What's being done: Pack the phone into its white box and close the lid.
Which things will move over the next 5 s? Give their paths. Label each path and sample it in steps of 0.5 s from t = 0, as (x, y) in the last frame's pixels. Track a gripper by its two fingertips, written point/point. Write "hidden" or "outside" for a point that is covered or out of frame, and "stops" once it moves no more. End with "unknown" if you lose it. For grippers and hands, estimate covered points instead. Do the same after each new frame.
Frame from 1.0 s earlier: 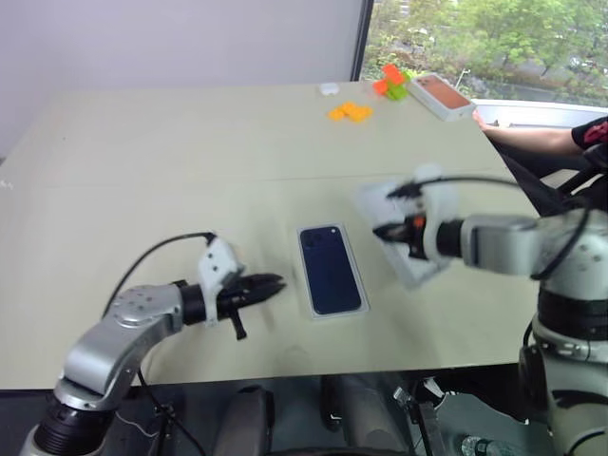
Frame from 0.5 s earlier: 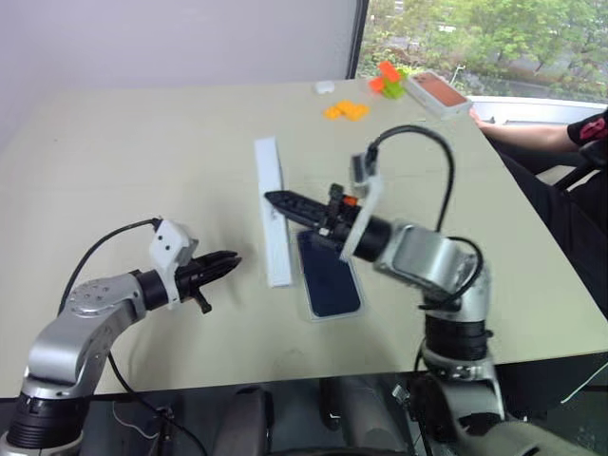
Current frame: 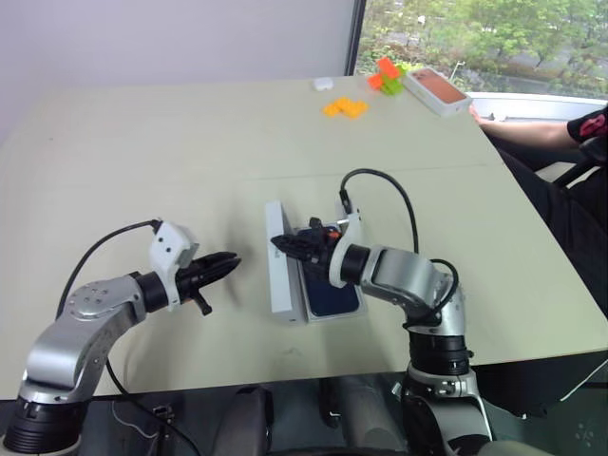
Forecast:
white box lid with blue phone picture: (284, 262) (303, 263) (321, 263) (332, 268) (333, 268) (335, 268) (332, 266) (332, 266) stops
left robot gripper: (237, 254)/(241, 259) (274, 254)/(278, 260) (312, 254)/(315, 260) (266, 241)/(271, 246) (281, 261)/(284, 264) (301, 271)/(304, 273) (309, 265)/(312, 268) (297, 271)/(300, 273) (307, 268)/(310, 270) (298, 262)/(301, 264) (301, 265)/(304, 267)
right robot gripper: (270, 239)/(275, 242) (304, 231)/(317, 229) (339, 223)/(359, 216) (360, 228)/(378, 211) (371, 239)/(377, 234) (362, 251)/(365, 249) (358, 258)/(361, 256) stops

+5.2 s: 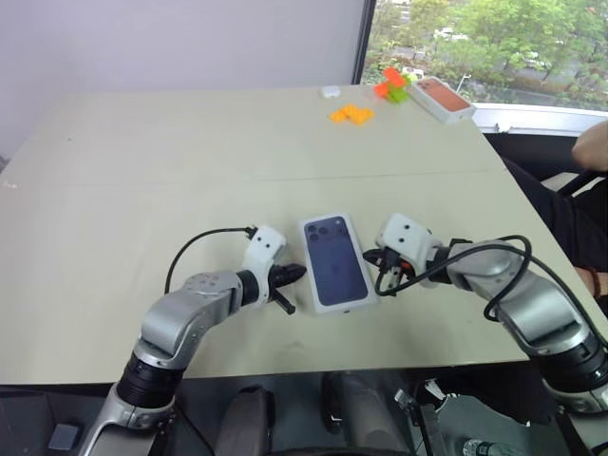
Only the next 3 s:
left robot gripper: (304, 267)/(307, 269) (307, 264)/(309, 266) (309, 266)/(312, 268) (311, 237)/(314, 239) (310, 224)/(313, 226) (253, 205)/(256, 207) (169, 249)/(171, 252)
right robot gripper: (362, 256)/(365, 254) (365, 256)/(367, 254) (367, 259)/(370, 257) (370, 268)/(373, 267) (364, 286)/(367, 284) (389, 234)/(391, 232) (415, 227)/(418, 225)

